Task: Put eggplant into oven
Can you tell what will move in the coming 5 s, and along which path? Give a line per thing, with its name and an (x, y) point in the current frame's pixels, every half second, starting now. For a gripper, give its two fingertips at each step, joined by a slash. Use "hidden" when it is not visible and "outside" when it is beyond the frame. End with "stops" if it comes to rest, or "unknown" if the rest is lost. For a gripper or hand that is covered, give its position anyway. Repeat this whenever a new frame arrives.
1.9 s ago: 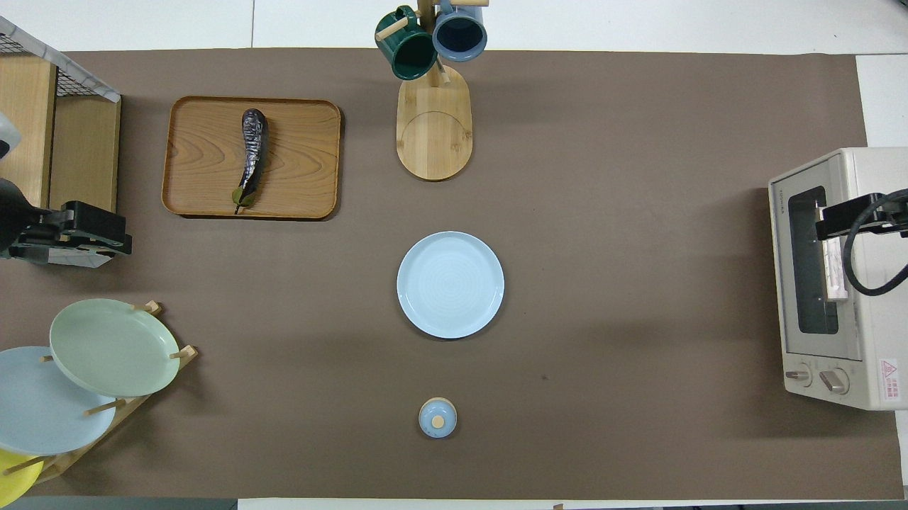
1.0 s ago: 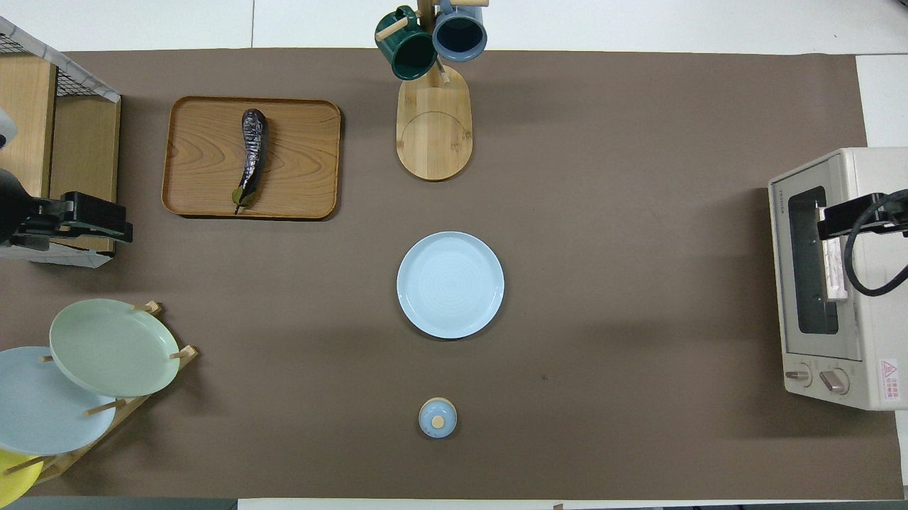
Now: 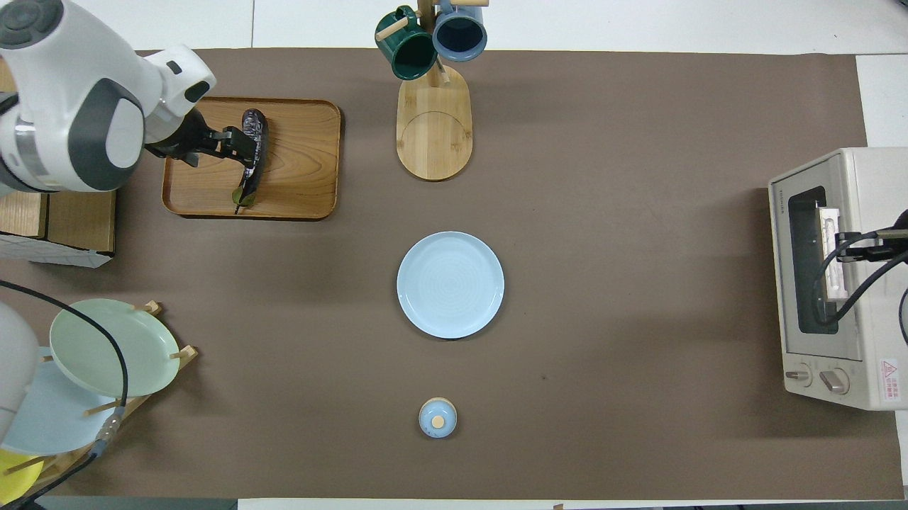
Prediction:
dark purple eggplant: (251, 157) (251, 157) (251, 157) (251, 157) (251, 157) (245, 147) (280, 170) (376, 220) (438, 276) (446, 287) (446, 283)
oven door with glass window: (814, 259) (814, 259) (814, 259) (814, 259) (804, 258) (782, 258) (759, 260) (742, 263) (735, 266) stops
robot's left gripper: (248, 159)/(196, 158) (263, 153)/(215, 148) (272, 159)/(226, 153) (275, 163)/(231, 157) (270, 161)/(240, 157) (258, 150)/(243, 149) (283, 167)/(266, 168) (411, 224)/(394, 226) (449, 268)/(433, 269) (457, 285)/(441, 285) (461, 278)/(429, 278)
robot's right gripper: (842, 254)/(842, 254) (837, 270)/(836, 270) (840, 274)/(839, 274) (839, 279)/(838, 279) (821, 273)/(821, 273) (766, 266)/(766, 266) (719, 260)/(719, 260) (686, 257)/(686, 257) (676, 258)/(675, 258) (676, 252)/(675, 253) (661, 240)/(646, 242)

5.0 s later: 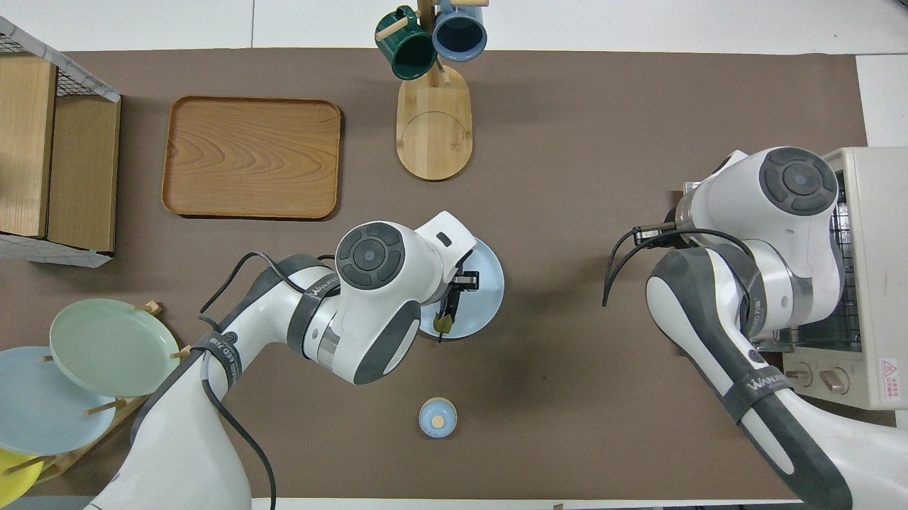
dark purple eggplant: (447, 283) (443, 282) hidden hidden (443, 282) (442, 282) (463, 278) (552, 255) (644, 241) hidden hidden
light blue plate: (450, 285) (450, 285) (450, 285) (450, 285) (450, 285) (449, 285) (471, 279) (562, 257) (655, 245) hidden (802, 256)
robot's left gripper: (461, 281)/(433, 281) (363, 216)/(306, 221) (211, 194)/(146, 200) (157, 224)/(82, 230) (135, 229)/(58, 236) (114, 229)/(36, 238) (132, 235)/(56, 241) (134, 234)/(59, 241) (125, 232)/(49, 240) stops
robot's right gripper: (663, 240)/(648, 241) (623, 239)/(604, 243) (434, 260)/(406, 262) (385, 261)/(367, 263) (401, 282)/(380, 287) (409, 291)/(390, 295) (400, 294)/(399, 294) (449, 271)/(447, 271) (605, 257)/(603, 257) (705, 268)/(704, 268) (756, 270)/(754, 270)

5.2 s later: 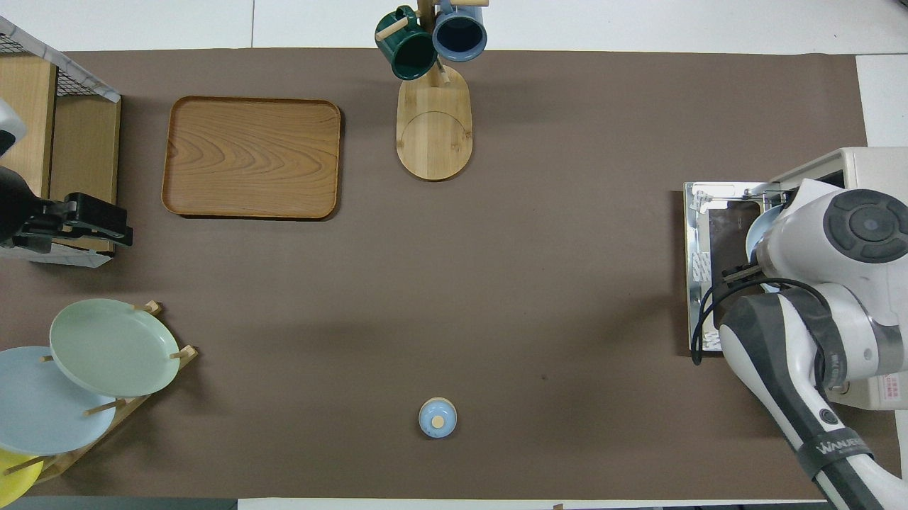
light blue plate: (802, 256) (812, 262) (806, 264) hidden hidden (809, 266) (809, 266) hidden hidden hidden (848, 265)
oven door with glass window: (735, 266) (735, 266) (735, 266) (735, 266) (735, 266) (735, 266) (738, 265) (775, 258) (813, 259) stops
robot's right gripper: (762, 271)/(760, 272) (763, 277)/(761, 278) (765, 276)/(756, 279) (710, 260)/(710, 261) (659, 270)/(659, 270) (676, 269)/(675, 269) (681, 265)/(680, 266) (758, 246)/(758, 246) (824, 252)/(823, 252) (847, 240)/(836, 243) (869, 235)/(809, 250)

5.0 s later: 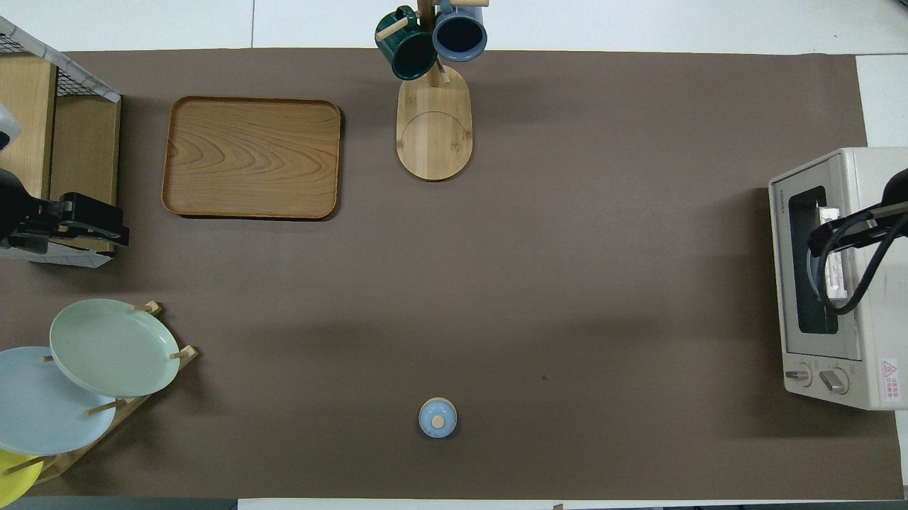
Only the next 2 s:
robot's right gripper: (871, 235)/(809, 250) (885, 234)/(810, 250) stops

